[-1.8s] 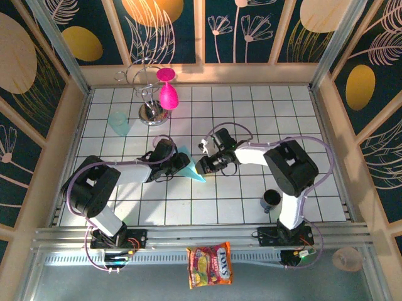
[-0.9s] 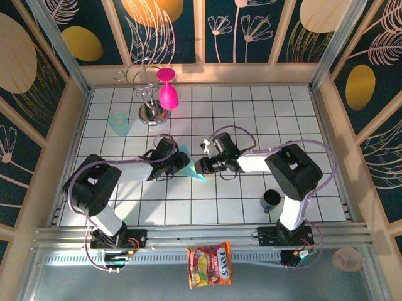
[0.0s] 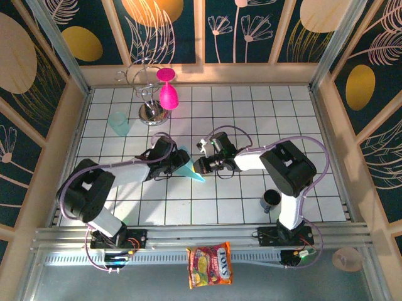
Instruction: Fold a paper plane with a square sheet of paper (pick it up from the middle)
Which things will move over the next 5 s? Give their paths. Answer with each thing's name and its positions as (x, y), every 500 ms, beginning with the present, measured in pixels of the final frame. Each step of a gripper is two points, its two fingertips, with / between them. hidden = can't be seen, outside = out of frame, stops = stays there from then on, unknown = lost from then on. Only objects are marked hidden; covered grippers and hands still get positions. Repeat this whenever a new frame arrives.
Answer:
robot's left gripper: (178, 163)/(186, 158) (176, 160)/(183, 155) (180, 162)/(185, 159) (186, 160)/(189, 158) (189, 160)/(191, 158) stops
robot's right gripper: (192, 169)/(193, 169) (192, 170)/(192, 170) (193, 170)/(193, 170) (194, 170)/(194, 170) (195, 169)/(196, 169) (196, 169)/(196, 169) (195, 168)/(197, 169) (199, 165)/(201, 166) (195, 169)/(197, 169) (198, 170)/(200, 171) (199, 170)/(200, 170)

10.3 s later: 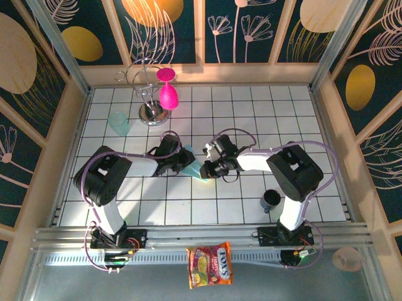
robot's left gripper: (191, 160)/(193, 159) (191, 160)/(193, 159) (191, 160)/(193, 159) (194, 161)/(197, 160) (198, 161)/(201, 160) (198, 158)/(201, 157) (201, 162)/(202, 161) (202, 168)/(203, 168) (199, 163)/(200, 163) (192, 149)/(193, 149) (189, 145)/(191, 144)
robot's right gripper: (200, 176)/(202, 176) (203, 179)/(204, 179) (206, 181)/(207, 181) (207, 165)/(208, 165) (203, 173)/(204, 173) stops

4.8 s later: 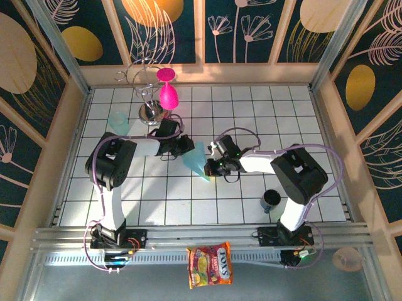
light blue folded paper: (196, 160) (196, 158) (197, 158) (198, 159) (197, 158) (196, 144) (194, 132) (195, 129) (191, 127) (180, 122) (176, 126)
robot's left gripper: (191, 147)/(192, 147) (181, 140)/(183, 139) (174, 145)/(178, 142) (177, 154)/(181, 149) (179, 153)/(184, 148) (186, 147)/(191, 142) (195, 142)/(198, 139) (199, 138)/(200, 137) (197, 139)/(198, 139) (187, 127)/(189, 127) (178, 140)/(179, 141)
robot's right gripper: (206, 173)/(206, 173) (207, 172)/(207, 172) (206, 152)/(211, 153) (205, 152)/(209, 152) (203, 155)/(204, 155) (202, 134)/(202, 134) (201, 128)/(201, 128) (201, 126)/(201, 126) (213, 123)/(215, 126) (236, 121)/(242, 124) (249, 129)/(255, 133)

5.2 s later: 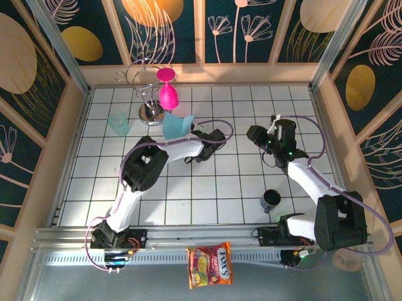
light blue folded paper: (177, 130) (189, 135) (197, 138) (197, 139) (197, 140) (197, 141) (198, 144) (200, 149) (202, 151) (203, 151) (205, 149)
robot's left gripper: (180, 143)/(181, 143) (186, 146)/(189, 148) (199, 152)/(208, 154) (192, 147)/(203, 145) (188, 147)/(197, 144) (188, 143)/(197, 139) (188, 150)/(196, 145) (194, 159)/(199, 154) stops
robot's right gripper: (249, 130)/(255, 134) (249, 130)/(255, 134) (248, 130)/(256, 134) (238, 134)/(244, 138) (227, 138)/(234, 142) (222, 143)/(227, 147) (215, 147)/(221, 151) (211, 152)/(217, 157) (208, 154)/(213, 159) (206, 155)/(210, 158) (207, 156)/(208, 157)

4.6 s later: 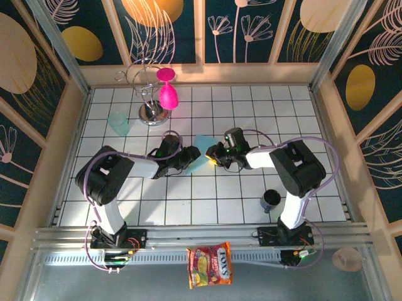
light blue folded paper: (203, 151) (206, 149) (209, 146) (211, 146) (213, 146) (214, 147) (216, 149) (219, 154) (220, 156) stops
robot's left gripper: (194, 159)/(200, 154) (193, 160)/(199, 154) (191, 149)/(201, 146) (194, 152)/(207, 156) (204, 152)/(215, 161) (205, 154)/(212, 161) (208, 158)/(211, 161) (212, 164)/(212, 164) stops
robot's right gripper: (206, 154)/(209, 158) (207, 156)/(208, 157) (213, 149)/(213, 149) (219, 148)/(219, 148) (218, 149)/(219, 149) (219, 149)/(219, 149) (219, 146)/(224, 154) (230, 143)/(235, 151) (233, 145)/(240, 152) (235, 144)/(242, 151) (232, 148)/(241, 154)

